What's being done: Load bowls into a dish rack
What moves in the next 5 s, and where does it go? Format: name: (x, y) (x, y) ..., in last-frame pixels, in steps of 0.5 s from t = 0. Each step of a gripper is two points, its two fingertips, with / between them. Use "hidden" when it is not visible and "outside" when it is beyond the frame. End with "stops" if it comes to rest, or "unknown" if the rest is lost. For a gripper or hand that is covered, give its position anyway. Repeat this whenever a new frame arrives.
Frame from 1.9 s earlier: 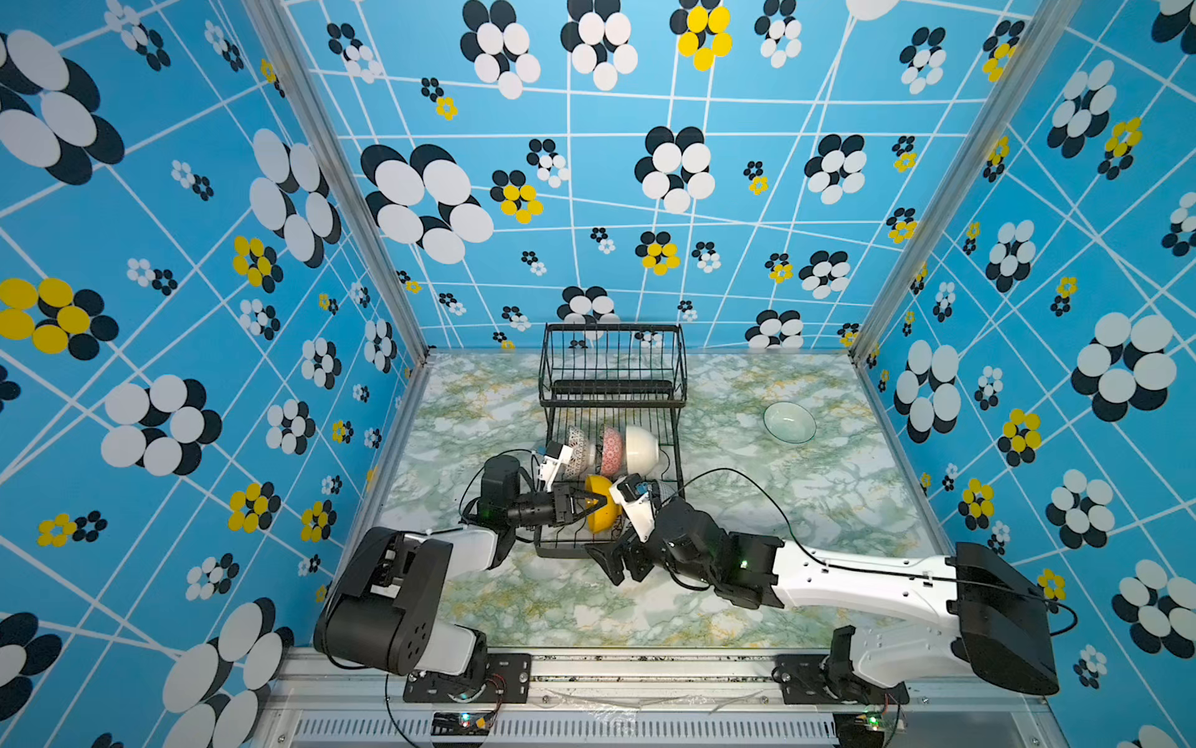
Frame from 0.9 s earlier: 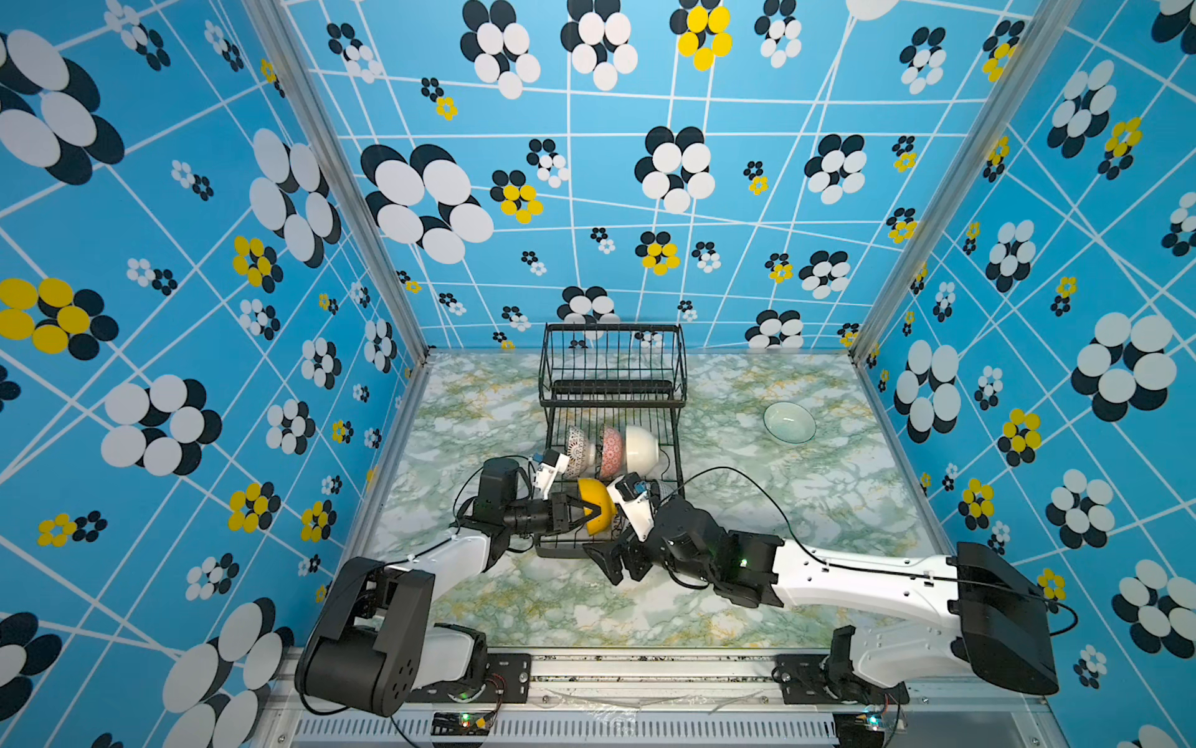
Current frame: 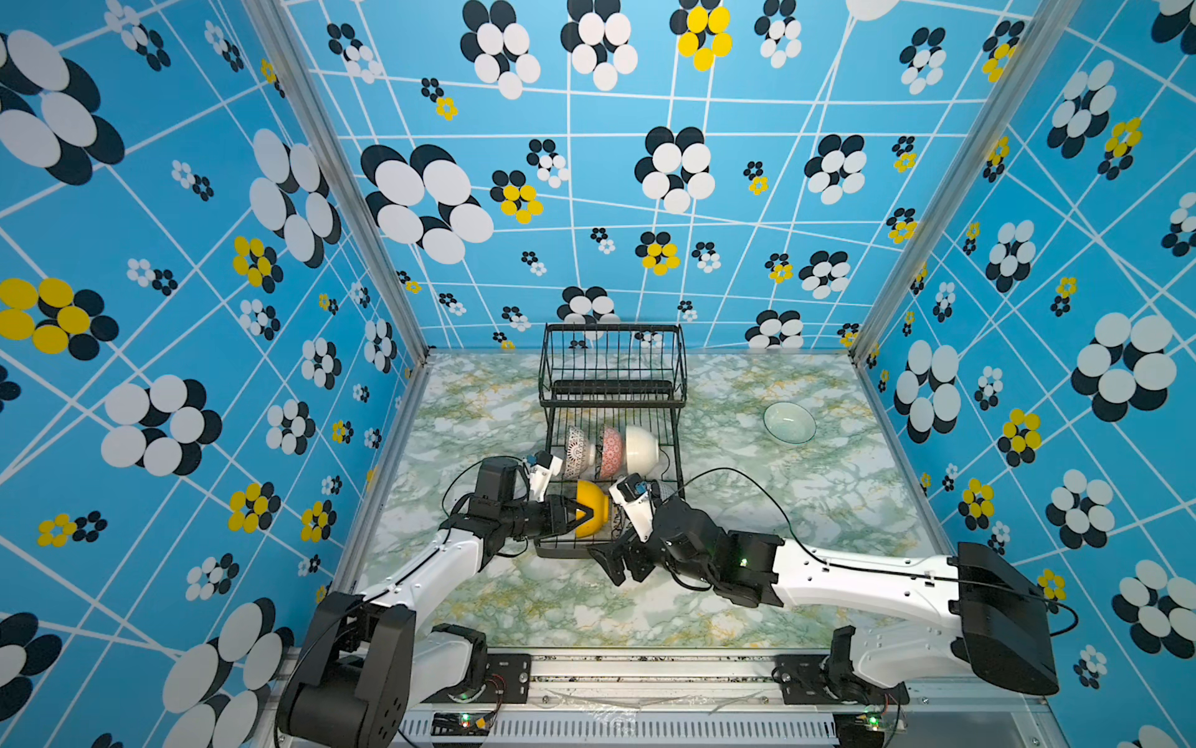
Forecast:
robot's left gripper: (584, 516)/(592, 513) (576, 516)/(586, 514) (574, 513)/(585, 510) (569, 494)/(583, 493) (575, 462)/(595, 465) (622, 463)/(652, 499) (615, 466)/(647, 504) (614, 465)/(647, 503) (615, 467)/(647, 504) (618, 475)/(650, 517) (627, 487)/(659, 540)
robot's right gripper: (588, 549)/(624, 515) (595, 537)/(636, 509) (630, 507)/(674, 492) (668, 487)/(714, 485) (753, 457)/(792, 474) (800, 448)/(825, 466) (805, 438)/(820, 449) (803, 437)/(814, 445) (802, 436)/(811, 442) (806, 436)/(807, 437) (815, 450)/(817, 452)

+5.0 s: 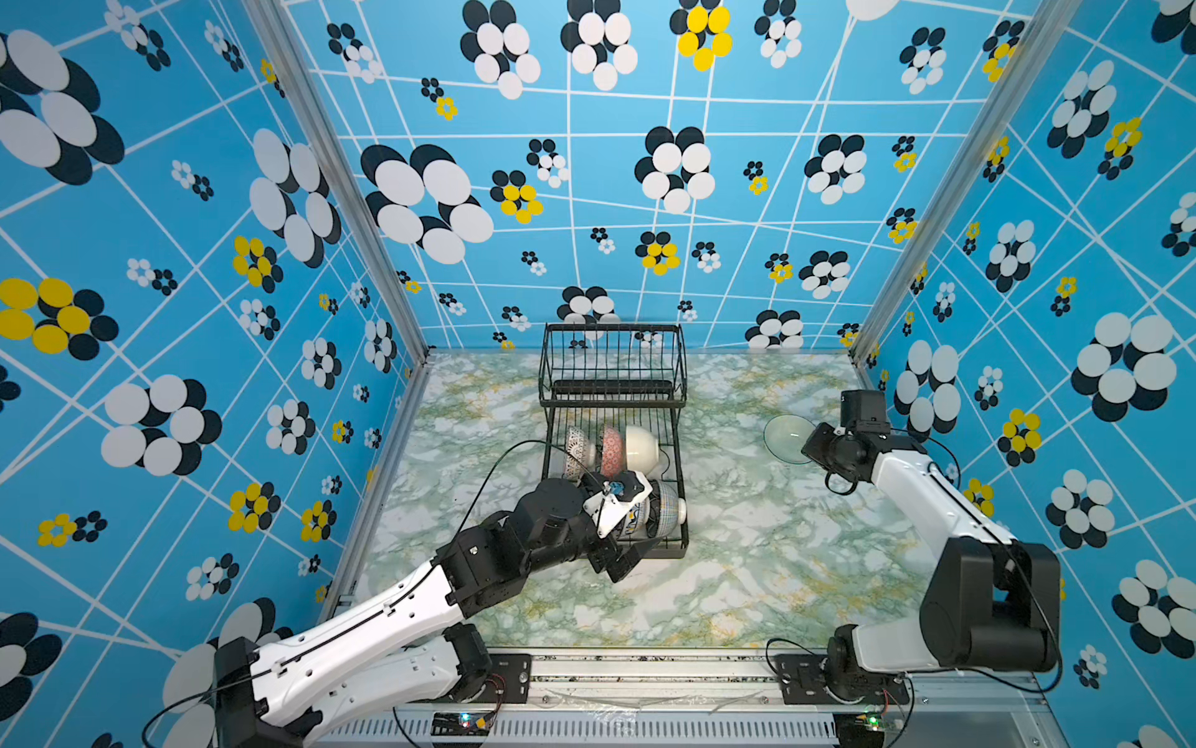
pale green bowl: (790, 439) (780, 475) (732, 487) (688, 488) (685, 488) (681, 488) (679, 490) (677, 490) (656, 483) (622, 472) (588, 460)
robot's left gripper: (627, 487)/(659, 540) (658, 494)/(673, 549) (677, 510)/(676, 543) (685, 528)/(680, 550) (681, 525)/(678, 542) (678, 520)/(676, 535) (678, 515)/(676, 526) (675, 517)/(674, 524) (671, 520)/(671, 525) (663, 524)/(663, 528) (615, 489)/(618, 493)
robot's right gripper: (815, 450)/(817, 451) (806, 481)/(808, 482) (756, 486)/(759, 486) (717, 479)/(719, 478) (710, 479)/(713, 478) (709, 481)/(712, 481) (708, 480)/(710, 479) (708, 480)/(710, 480) (700, 480)/(706, 478) (681, 462)/(716, 457) (676, 468)/(716, 462)

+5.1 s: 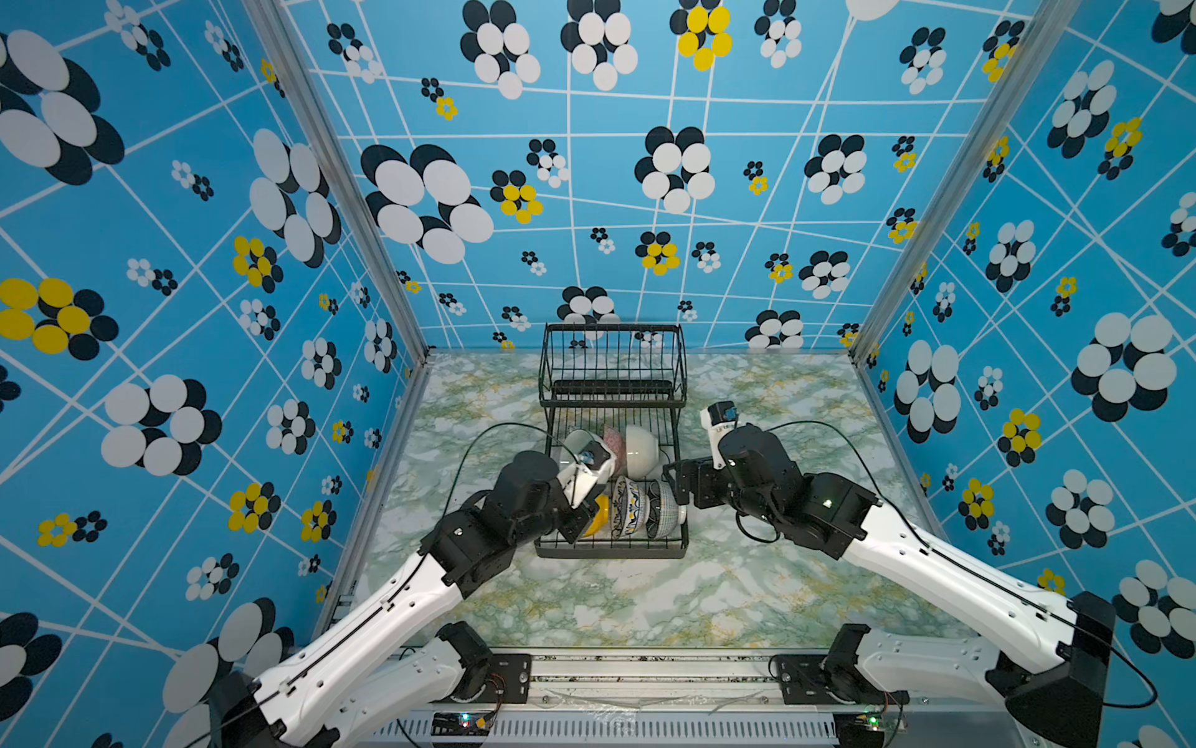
pale green bowl: (581, 458) (561, 486) (557, 491) (555, 492) (553, 493) (554, 494) (556, 500) stops
robot's left gripper: (601, 484)/(604, 487) (570, 492)/(572, 492) (559, 492)/(561, 491) (552, 487)/(553, 486) (554, 487)/(555, 486) (556, 491)/(557, 491) (554, 498)/(556, 498) (561, 505)/(563, 505) (560, 506)/(562, 506) (550, 503)/(556, 504) (544, 499)/(552, 501)
robot's right gripper: (665, 470)/(709, 462) (613, 500)/(657, 486) (576, 518)/(620, 500) (574, 519)/(617, 500) (570, 523)/(611, 501) (564, 518)/(603, 496) stops

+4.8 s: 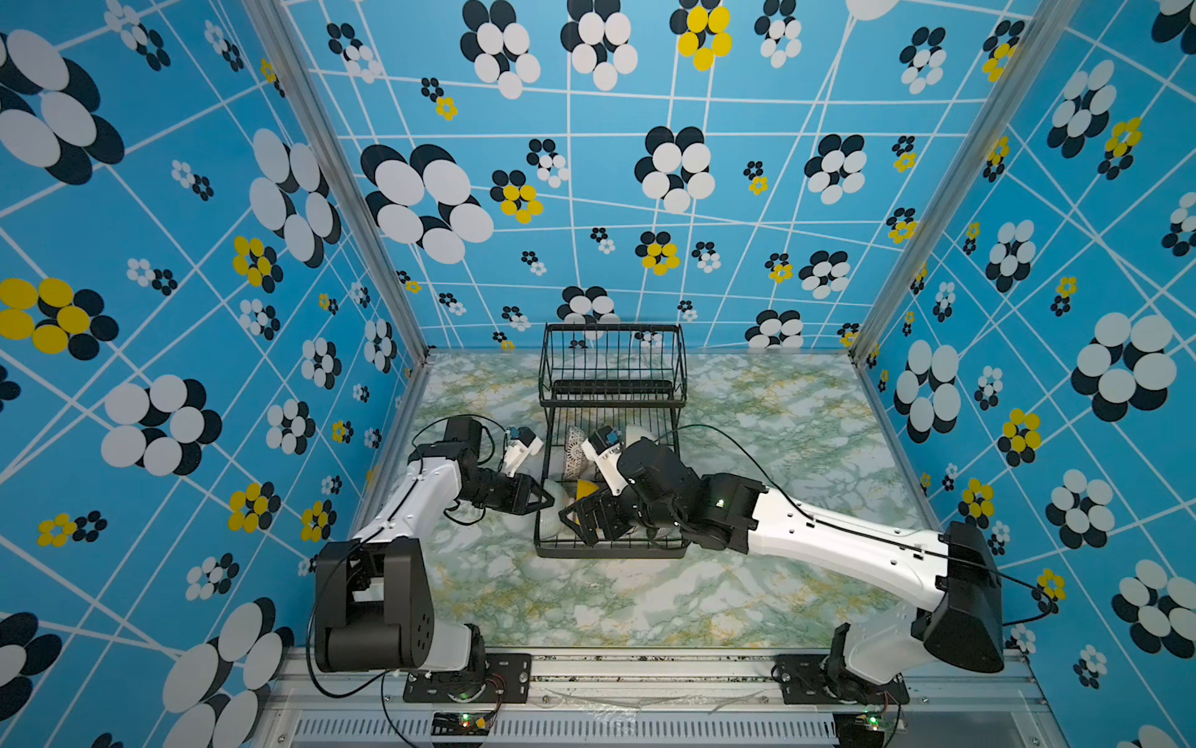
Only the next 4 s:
robot's left gripper: (546, 501)/(553, 502) (541, 496)/(551, 498) (535, 492)/(546, 494) (502, 477)/(520, 480) (515, 466)/(542, 476) (451, 474)/(502, 464) (440, 495)/(489, 487) (471, 468)/(516, 466) (474, 448)/(518, 447)
robot's right gripper: (561, 516)/(600, 492) (562, 516)/(602, 491) (603, 486)/(645, 473) (659, 470)/(694, 467) (677, 471)/(712, 470) (770, 453)/(822, 468) (789, 482)/(839, 488) (779, 465)/(825, 469) (784, 440)/(830, 446)

